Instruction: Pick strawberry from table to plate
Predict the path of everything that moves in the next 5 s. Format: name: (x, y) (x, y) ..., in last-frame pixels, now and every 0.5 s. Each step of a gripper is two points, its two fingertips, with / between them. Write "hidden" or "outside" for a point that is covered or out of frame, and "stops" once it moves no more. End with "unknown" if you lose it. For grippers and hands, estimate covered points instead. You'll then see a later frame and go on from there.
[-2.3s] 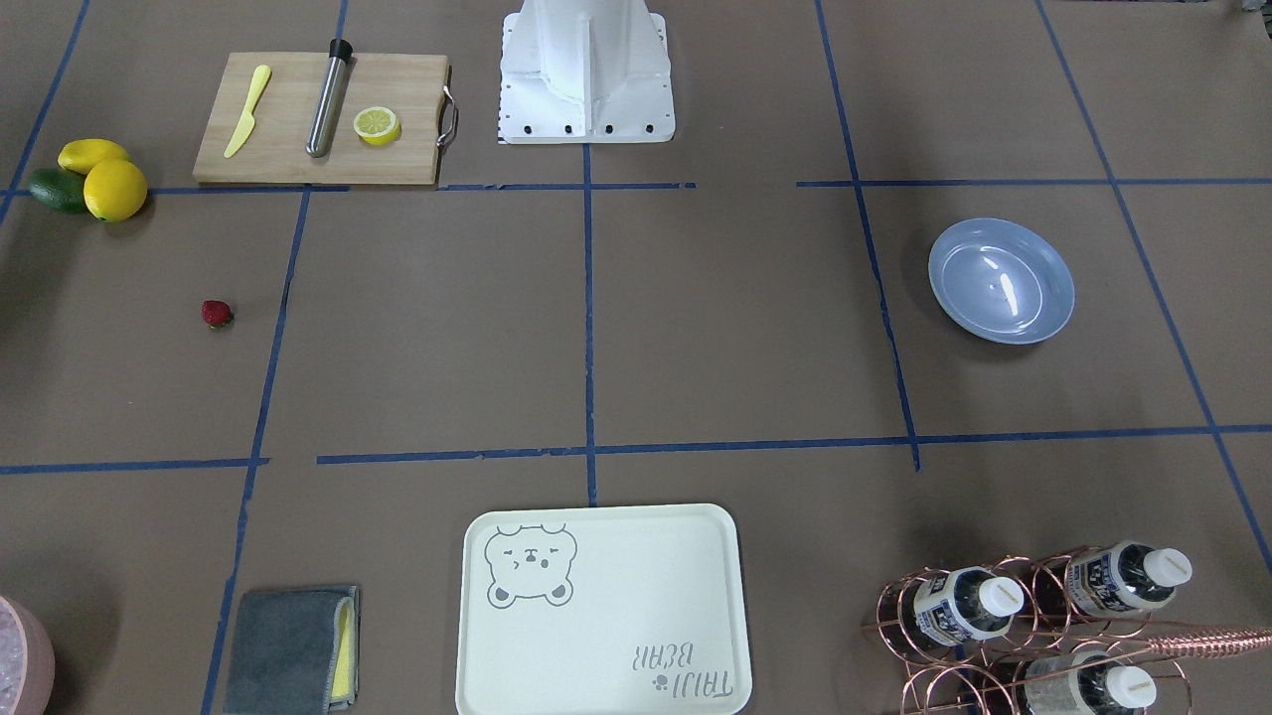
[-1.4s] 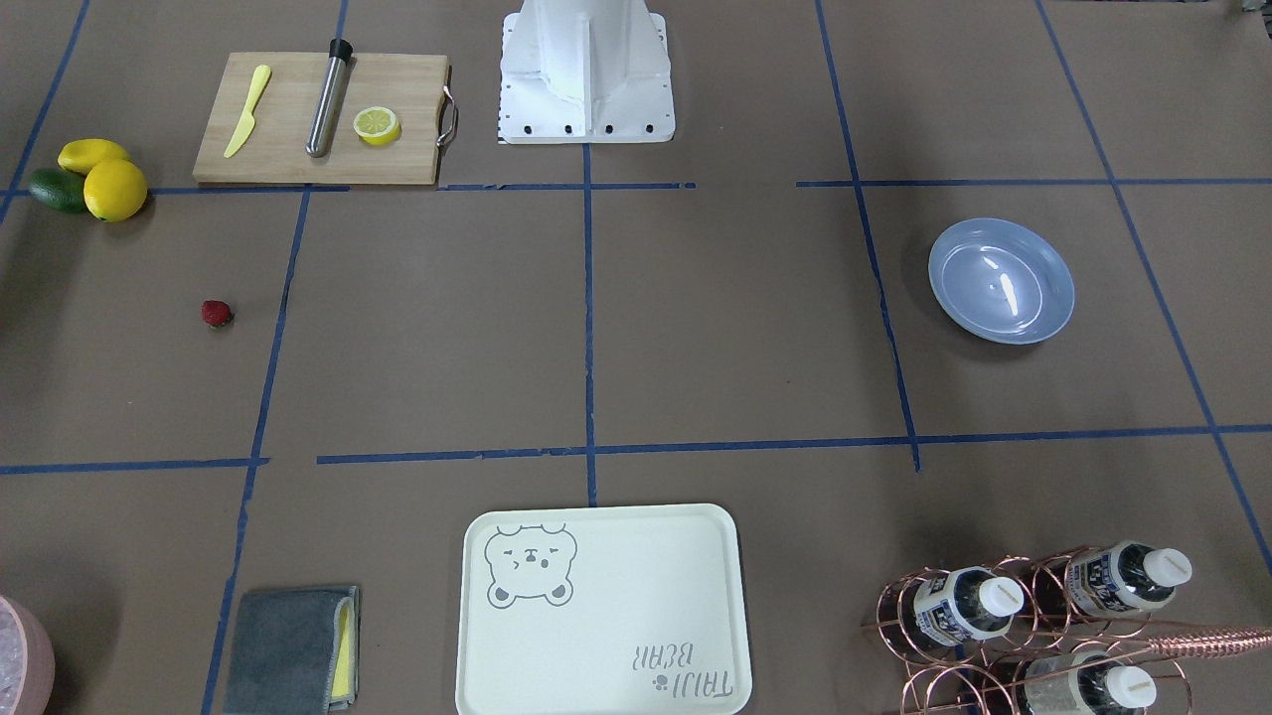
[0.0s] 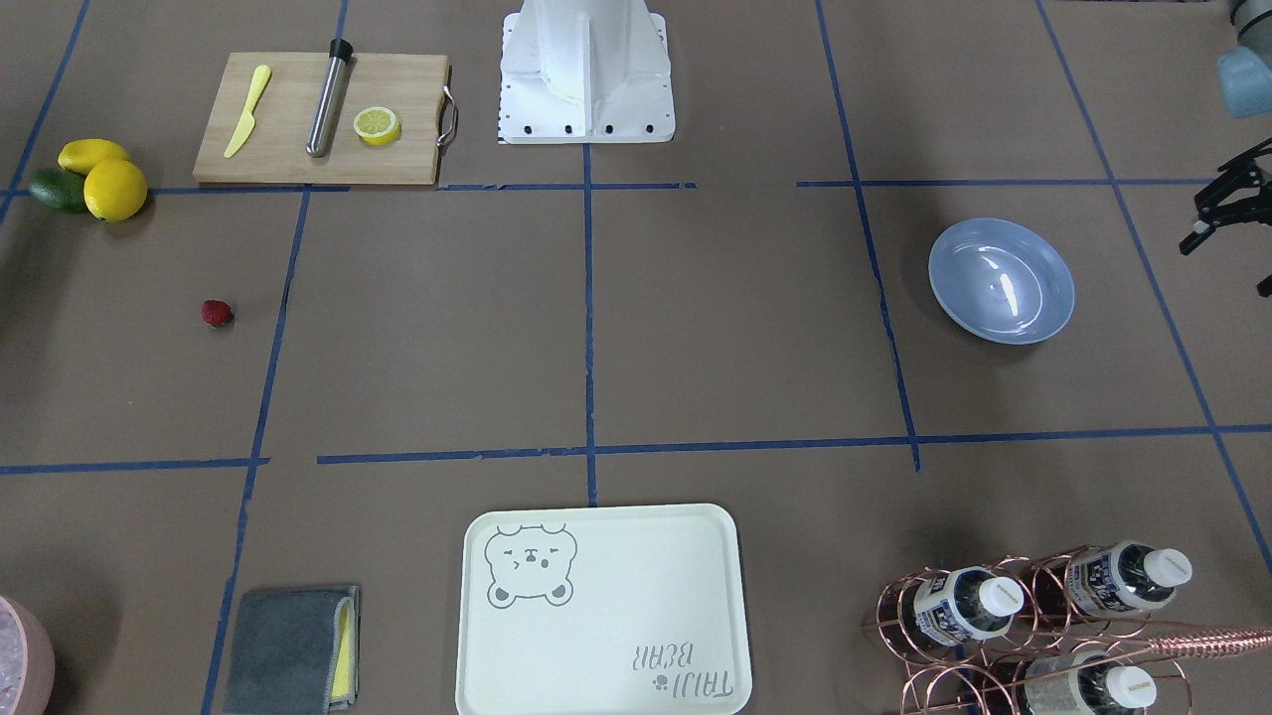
blue plate: (1002, 280) (1002, 280) (999, 280) (995, 280) (951, 285) (873, 294) (773, 298) (667, 302) (586, 304) stops
robot's left gripper: (1245, 300)/(1174, 262) (1130, 322)/(1074, 303) (1080, 319)/(1048, 311) (1066, 316)/(1039, 308) (1039, 308)/(1036, 307) (959, 310)/(956, 309) (749, 320)/(746, 320) (655, 308)/(652, 307) (657, 317)/(654, 316) (680, 318)/(644, 311) (835, 336)/(761, 316)

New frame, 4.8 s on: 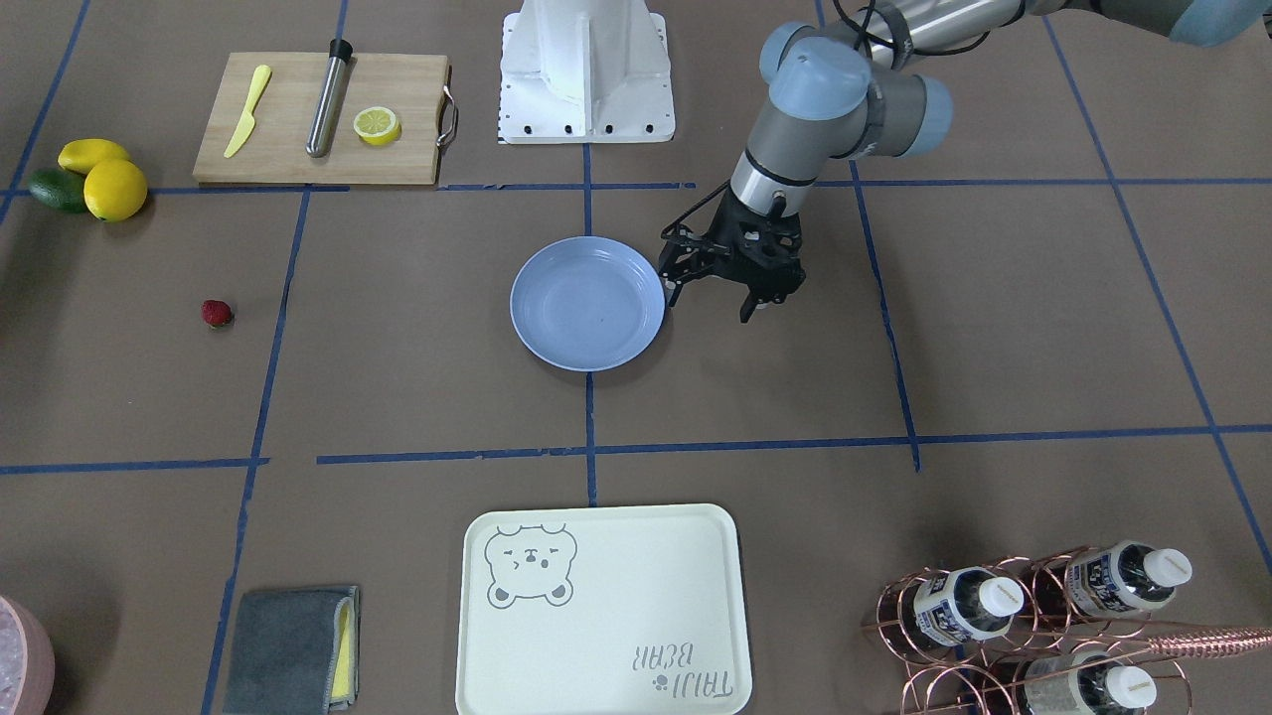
red strawberry: (217, 312) (217, 312) (217, 312) (217, 312) (217, 312) (217, 312) (217, 312) (217, 312) (217, 312) (213, 312) (262, 307)
robot's left gripper: (731, 324)/(672, 310) (1014, 360)/(930, 332) outside outside outside stops
robot's right gripper: outside outside outside (4, 285)/outside (169, 290)/(89, 301) (241, 298)/(169, 305) (245, 310)/(183, 317) (246, 315)/(195, 321) (242, 319)/(191, 324) (235, 324)/(188, 328) (233, 324)/(210, 326)

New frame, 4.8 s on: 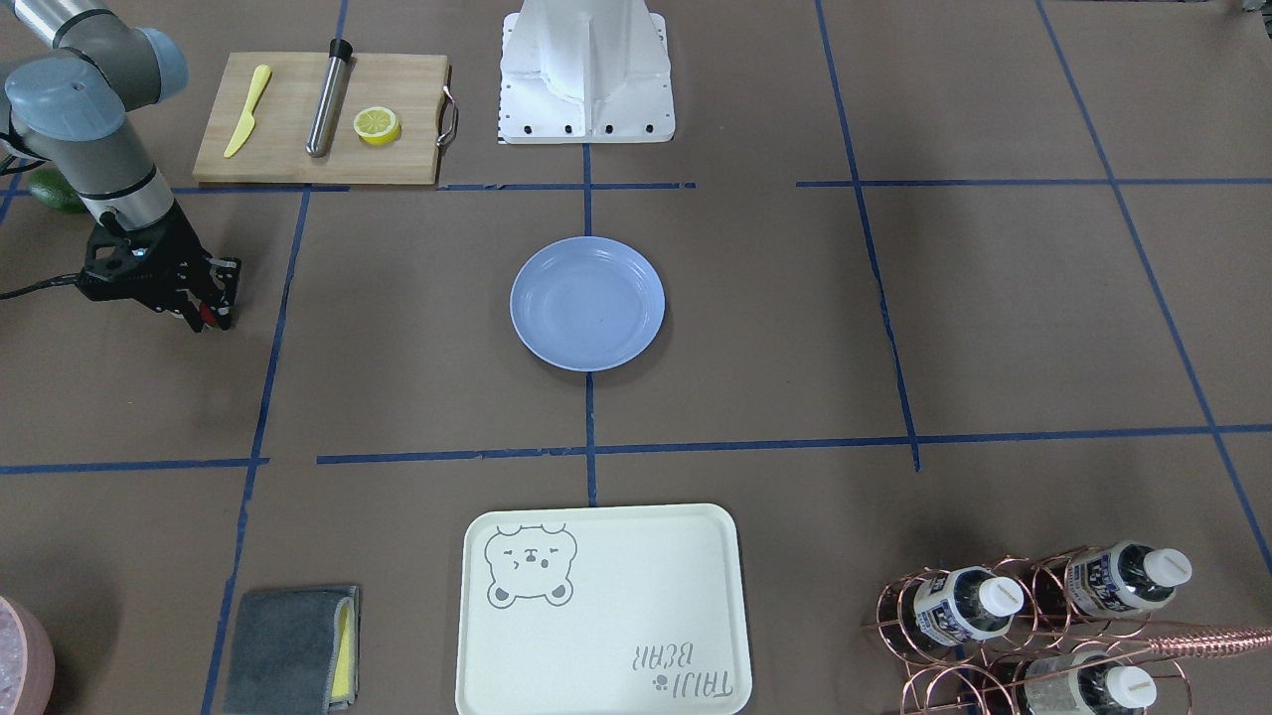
red strawberry: (211, 312) (314, 303) (416, 294) (515, 287) (584, 294) stops
robot's right gripper: (227, 326)/(199, 329) (258, 317)/(235, 320) (376, 307)/(352, 308) (530, 305)/(507, 303) (593, 311)/(572, 308) (599, 312)/(578, 309) (588, 318)/(568, 315) (607, 316)/(545, 309) (454, 362)/(371, 364) (70, 393)/outside outside

